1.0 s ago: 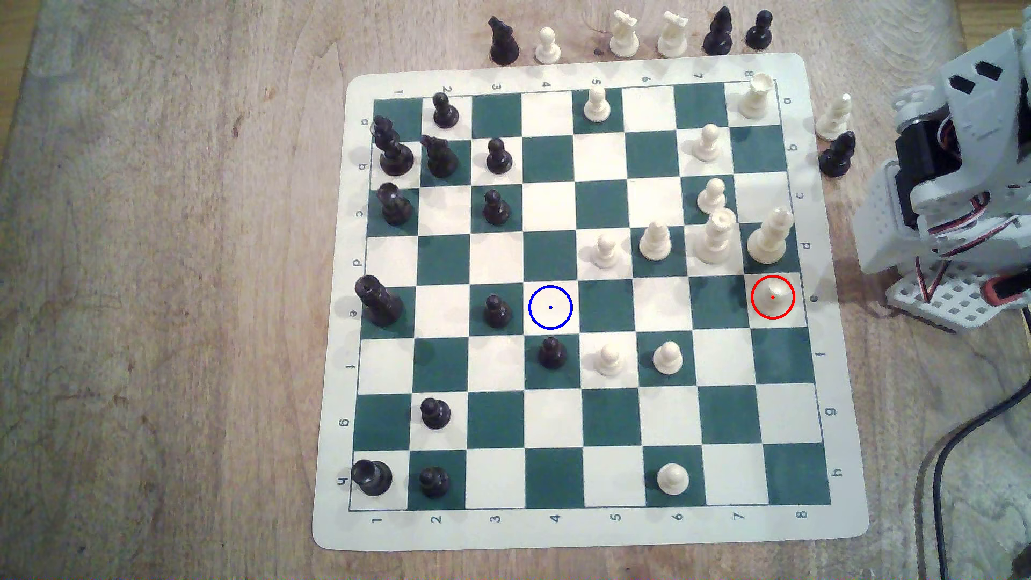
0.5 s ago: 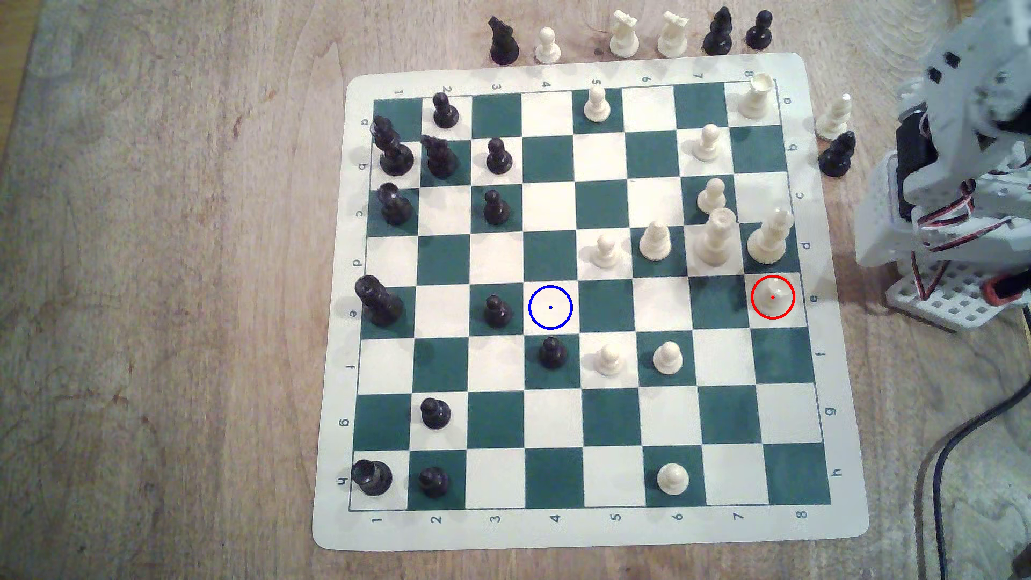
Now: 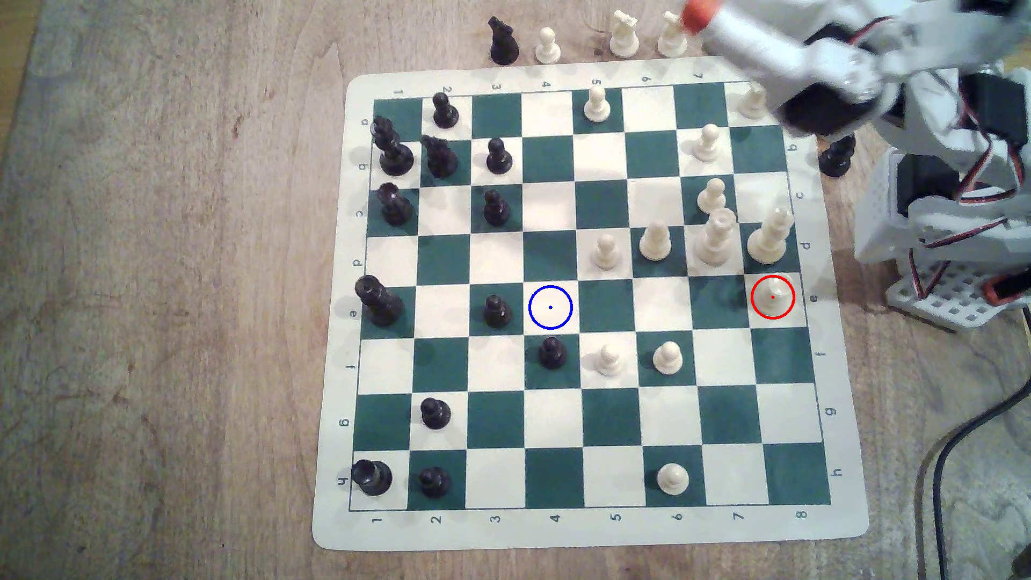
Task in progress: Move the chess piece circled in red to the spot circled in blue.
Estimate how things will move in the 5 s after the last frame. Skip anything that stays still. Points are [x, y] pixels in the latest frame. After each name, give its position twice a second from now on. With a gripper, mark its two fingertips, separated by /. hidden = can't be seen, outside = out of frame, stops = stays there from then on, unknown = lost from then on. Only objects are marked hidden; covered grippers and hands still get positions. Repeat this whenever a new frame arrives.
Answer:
gripper: [652, 30]/[652, 30] [695, 182]/[695, 181] [733, 229]/[730, 217] [751, 256]/[744, 228] [792, 273]/[781, 243] [783, 286]/[772, 256] [776, 297]/[765, 269] [779, 295]/[769, 269] [782, 300]/[777, 286] [802, 293]/[796, 281] [760, 273]/[755, 259]

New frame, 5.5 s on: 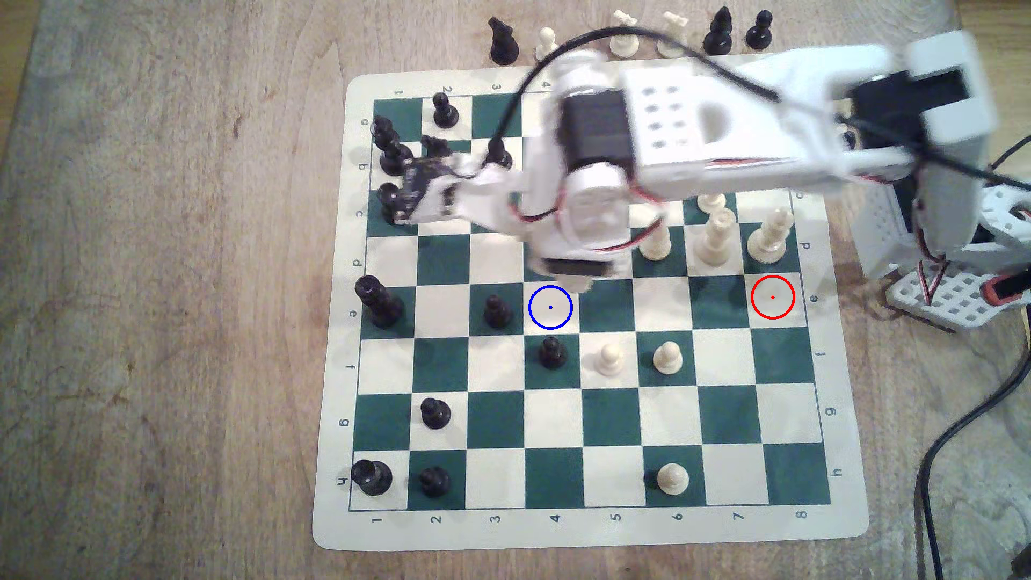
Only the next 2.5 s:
gripper: [585, 279]/[583, 265] [549, 298]/[548, 285] [557, 320]/[555, 307] [558, 317]/[555, 304] [558, 313]/[556, 300] [560, 306]/[558, 293]

